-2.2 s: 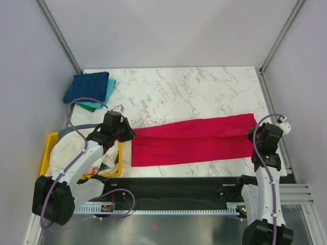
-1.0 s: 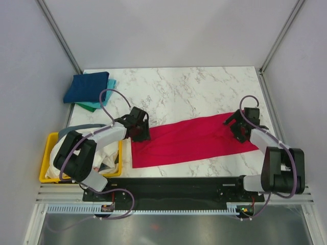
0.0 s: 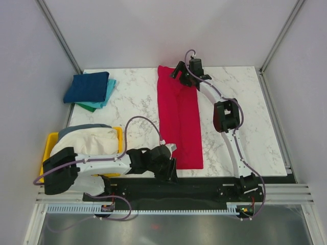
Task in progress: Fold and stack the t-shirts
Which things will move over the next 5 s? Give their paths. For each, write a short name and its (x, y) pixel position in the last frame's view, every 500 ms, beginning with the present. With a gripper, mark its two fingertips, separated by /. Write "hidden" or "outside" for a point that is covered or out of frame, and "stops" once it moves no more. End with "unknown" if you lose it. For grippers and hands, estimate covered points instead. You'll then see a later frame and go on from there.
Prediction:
red t-shirt: (179, 118) (179, 118) (179, 118) (179, 118) (179, 118) (180, 120) (179, 111) (180, 104) (179, 101) stops
robot's left gripper: (172, 181)/(178, 181) (165, 168)/(173, 170) (152, 159)/(162, 160) (153, 165)/(163, 166) (159, 166)/(167, 166) (163, 167)/(163, 167) (165, 153)/(165, 153) (162, 122)/(162, 122) (161, 110)/(161, 110) (157, 100)/(163, 99) (147, 95)/(157, 92)
robot's right gripper: (171, 77)/(181, 82) (172, 73)/(183, 77) (202, 104)/(216, 109) (199, 159)/(209, 163) (197, 164)/(201, 166) (201, 167)/(201, 167) (206, 152)/(206, 152) (206, 113)/(206, 113) (201, 101)/(201, 101) (194, 93)/(204, 96) (202, 96)/(214, 100)

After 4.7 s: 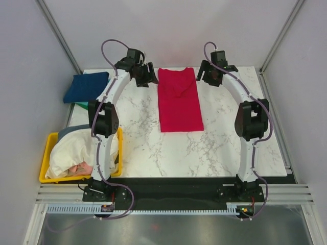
red t-shirt: (179, 101) (179, 101) (179, 101) (179, 100) (178, 100) (178, 104) (178, 123) (177, 130) (176, 127) (176, 123) (170, 121)
robot's left gripper: (150, 86)/(159, 83) (153, 123)/(162, 121) (158, 134)/(165, 132) (159, 133)/(166, 131) (162, 130)/(165, 129) (164, 132)/(164, 132) (171, 155)/(171, 155) (166, 150)/(166, 150) (159, 136)/(159, 136) (153, 118)/(153, 118) (136, 112)/(150, 107)
robot's right gripper: (197, 80)/(209, 84) (200, 122)/(212, 127) (199, 126)/(205, 128) (201, 127)/(201, 127) (200, 127)/(200, 127) (201, 130)/(201, 130) (213, 139)/(213, 139) (213, 131)/(213, 131) (207, 119)/(207, 119) (196, 100)/(196, 100) (190, 85)/(200, 88)

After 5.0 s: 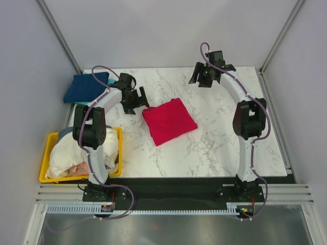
red t-shirt: (170, 121) (170, 121) (172, 119) (176, 115) (175, 116) (155, 111) (119, 95) (109, 86) (106, 82) (101, 79) (94, 79)
robot's left gripper: (136, 113)/(150, 107) (135, 123)/(147, 118) (139, 123)/(149, 118) (148, 112)/(157, 107) (157, 108)/(157, 108) (145, 91)/(145, 91) (113, 80)/(113, 80) (103, 70)/(103, 70) (99, 64)/(99, 64) (93, 61)/(93, 61) (85, 59)/(85, 59)
robot's right gripper: (190, 83)/(199, 86) (181, 100)/(186, 101) (181, 103)/(184, 104) (185, 100)/(187, 101) (184, 100)/(187, 101) (191, 117)/(200, 122) (184, 133)/(195, 135) (183, 132)/(193, 134) stops

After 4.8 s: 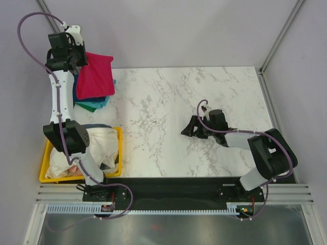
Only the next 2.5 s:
red t-shirt: (95, 77) (93, 82) (88, 86) stops
robot's left gripper: (86, 58)/(86, 58) (82, 64)/(82, 64) (58, 70)/(73, 66) (68, 56)/(85, 52) (110, 103)/(126, 100) (111, 124)/(127, 124)

